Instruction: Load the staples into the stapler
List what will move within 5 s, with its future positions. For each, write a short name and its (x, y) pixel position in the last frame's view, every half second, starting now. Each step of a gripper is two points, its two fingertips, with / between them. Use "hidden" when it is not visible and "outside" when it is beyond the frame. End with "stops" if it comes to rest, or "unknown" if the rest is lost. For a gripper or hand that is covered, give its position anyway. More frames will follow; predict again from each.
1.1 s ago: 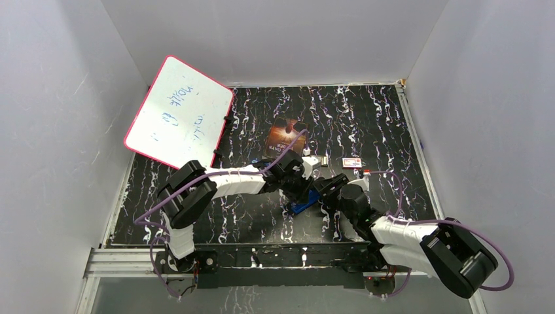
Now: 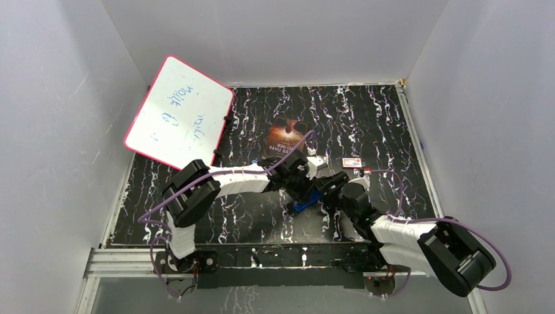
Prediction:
blue and black stapler: (270, 173) (270, 173) (270, 173) (270, 173) (270, 173) (270, 176) (272, 183) (273, 191) stops
robot's left gripper: (306, 197)/(310, 201) (307, 196)/(310, 200) (303, 189)/(312, 203) (277, 160)/(280, 179) (261, 156)/(262, 173) (262, 165)/(262, 173) (265, 177)/(267, 182) (267, 191)/(271, 194) (268, 187)/(273, 188) (270, 189)/(275, 190) (271, 190)/(276, 192)
robot's right gripper: (314, 180)/(320, 188) (316, 181)/(323, 190) (339, 177)/(348, 186) (333, 180)/(345, 189) (330, 178)/(343, 185) (331, 178)/(344, 185) (323, 165)/(337, 172) (288, 159)/(300, 164) (277, 168)/(287, 177) (272, 167)/(280, 178) (274, 172)/(283, 184)

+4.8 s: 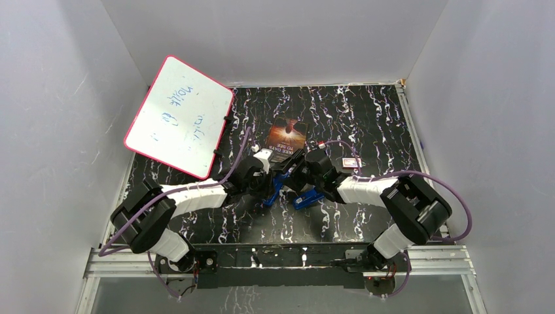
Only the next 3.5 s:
robot's left gripper: (270, 189)/(275, 190) (271, 190)/(276, 192) (271, 189)/(276, 192) (270, 188)/(275, 190) (275, 187)/(278, 192) (272, 171)/(278, 184) (240, 145)/(262, 160) (212, 148)/(239, 154)
robot's right gripper: (272, 168)/(281, 179) (272, 172)/(281, 185) (276, 179)/(279, 183) (280, 166)/(289, 177) (312, 162)/(325, 169) (322, 157)/(341, 158) (331, 150)/(357, 152) (339, 145)/(366, 145)

